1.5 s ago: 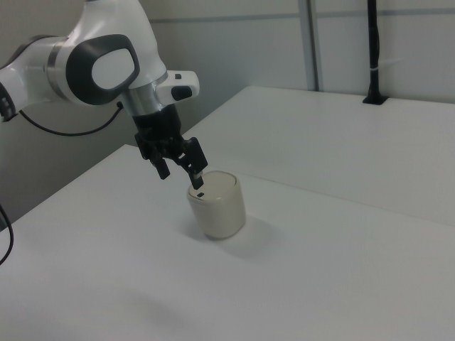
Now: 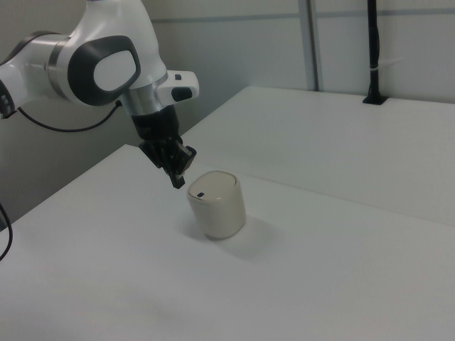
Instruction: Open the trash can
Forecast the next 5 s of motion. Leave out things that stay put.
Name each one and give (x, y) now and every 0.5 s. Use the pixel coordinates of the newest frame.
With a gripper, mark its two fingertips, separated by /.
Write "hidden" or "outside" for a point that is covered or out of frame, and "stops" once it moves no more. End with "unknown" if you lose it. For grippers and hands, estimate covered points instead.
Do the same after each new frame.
gripper: (182, 185)/(182, 185) (196, 189)/(196, 189) (201, 179)/(201, 179) (204, 178)/(204, 178) (208, 189)/(208, 189) (205, 192)/(205, 192) (205, 192)/(205, 192) (201, 180)/(201, 180) (181, 156)/(180, 156) (173, 173)/(173, 173) (176, 189)/(176, 189)

